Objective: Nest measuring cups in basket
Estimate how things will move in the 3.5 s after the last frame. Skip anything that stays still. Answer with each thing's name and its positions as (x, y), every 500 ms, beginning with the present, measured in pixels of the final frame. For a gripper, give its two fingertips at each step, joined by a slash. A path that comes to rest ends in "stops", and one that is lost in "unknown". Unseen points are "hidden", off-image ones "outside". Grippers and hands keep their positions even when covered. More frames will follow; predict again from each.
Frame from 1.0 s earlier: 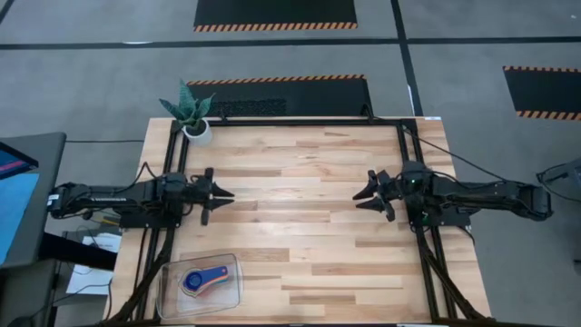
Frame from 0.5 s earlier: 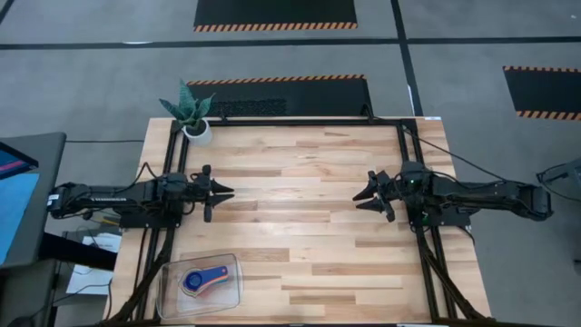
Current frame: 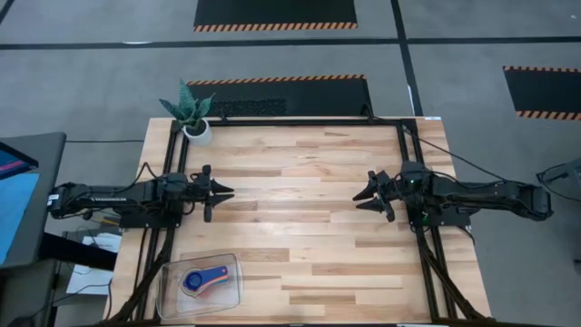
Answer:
robot's right gripper: (355, 207)/(352, 199) (355, 206)/(352, 198) (361, 205)/(358, 195) (367, 211)/(363, 201) stops

